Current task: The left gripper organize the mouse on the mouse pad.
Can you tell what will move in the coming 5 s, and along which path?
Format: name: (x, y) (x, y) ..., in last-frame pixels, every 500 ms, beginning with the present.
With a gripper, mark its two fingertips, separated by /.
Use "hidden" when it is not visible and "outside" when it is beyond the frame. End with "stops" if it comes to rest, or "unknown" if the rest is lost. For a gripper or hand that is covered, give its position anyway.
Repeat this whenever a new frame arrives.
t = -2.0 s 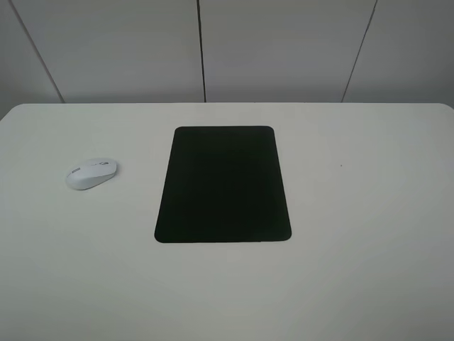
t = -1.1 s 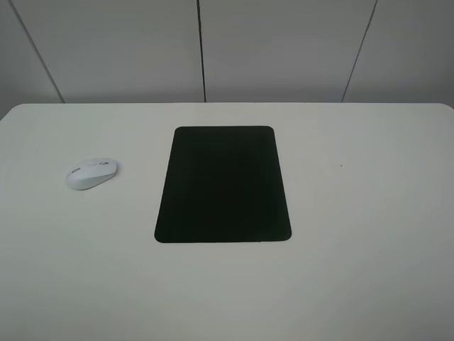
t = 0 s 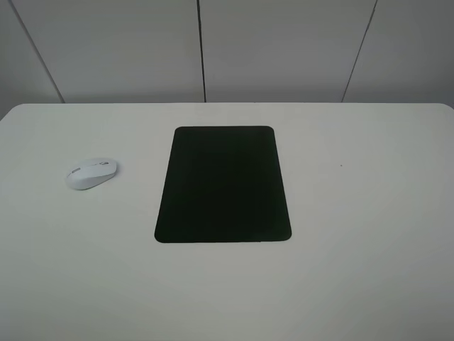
left gripper: outside outside (2, 124)/(43, 129) (27, 145)/(61, 152) (40, 168)/(72, 176) (49, 171)/(79, 179) (59, 173)/(87, 181) (68, 175)/(94, 184) (72, 178)/(96, 188) (75, 180)/(99, 192) (77, 177)/(99, 190)

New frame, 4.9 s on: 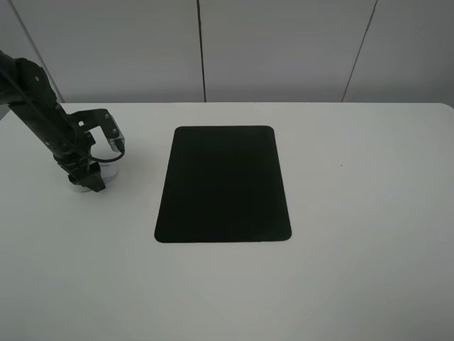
white computer mouse: (93, 175) (93, 175) (95, 174) (109, 160) (124, 146) (163, 145) (203, 158) (220, 167) (225, 171) stops
left gripper: (77, 178)/(99, 190) (77, 176)/(99, 189) (78, 174)/(101, 187) (92, 159)/(121, 169) (106, 143)/(141, 151) (146, 142)/(181, 147) (186, 156)/(221, 160) (202, 166)/(237, 167) (207, 170)/(242, 170) stops

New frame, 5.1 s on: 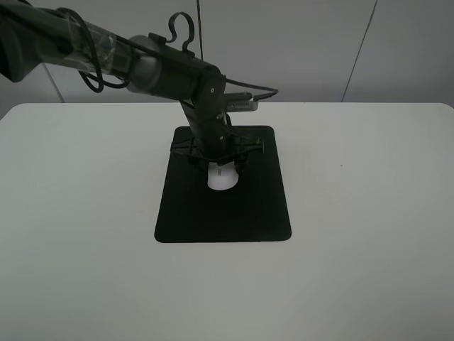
left gripper: (205, 171)/(240, 173) (204, 171)/(240, 173) (199, 170)/(238, 170) (195, 168)/(237, 167) (181, 139)/(226, 140) (132, 85)/(185, 93) (65, 26)/(134, 38) outside outside outside outside

